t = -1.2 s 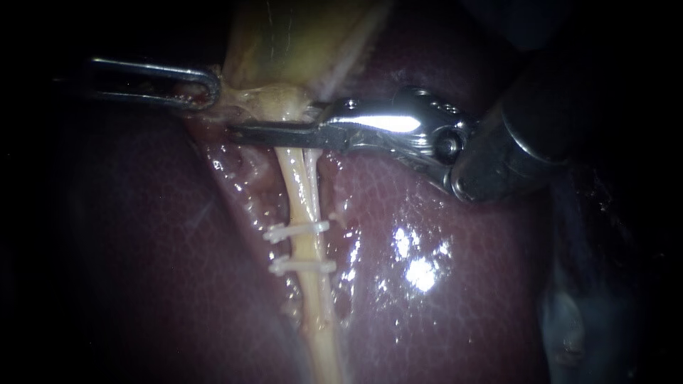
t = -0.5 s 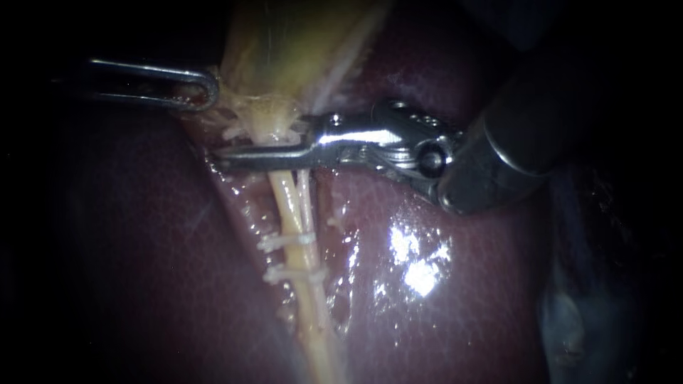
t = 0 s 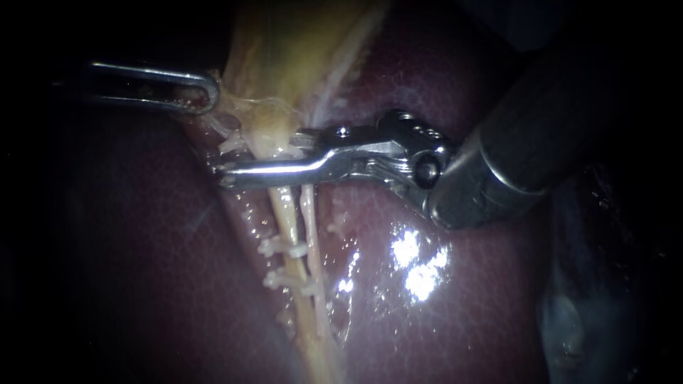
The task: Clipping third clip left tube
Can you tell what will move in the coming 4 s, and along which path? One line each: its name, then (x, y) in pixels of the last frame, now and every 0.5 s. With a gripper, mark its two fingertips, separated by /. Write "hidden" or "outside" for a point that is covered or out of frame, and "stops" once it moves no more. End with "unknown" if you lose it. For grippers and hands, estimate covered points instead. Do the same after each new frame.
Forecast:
white surgical clip: (261, 147) (261, 155) (261, 164) (261, 175) (261, 182) (259, 179) (253, 180) (248, 184) (248, 177)
yellowish duct tube: (290, 243) (290, 247) (289, 251) (288, 256) (286, 259) (285, 258) (281, 258) (277, 259) (275, 256)
left gripper: (219, 91)/(213, 100) (220, 96)/(215, 106) (222, 101)/(217, 111) (223, 106)/(217, 116) (222, 108)/(216, 117) (221, 105)/(216, 114) stops
right gripper: (215, 175)/(229, 147) (218, 184)/(230, 156) (221, 193)/(230, 164) (223, 205)/(230, 176) (223, 212)/(230, 183) (222, 209)/(228, 180) (217, 212)/(223, 182) (211, 213)/(218, 185) (207, 193)/(216, 176)

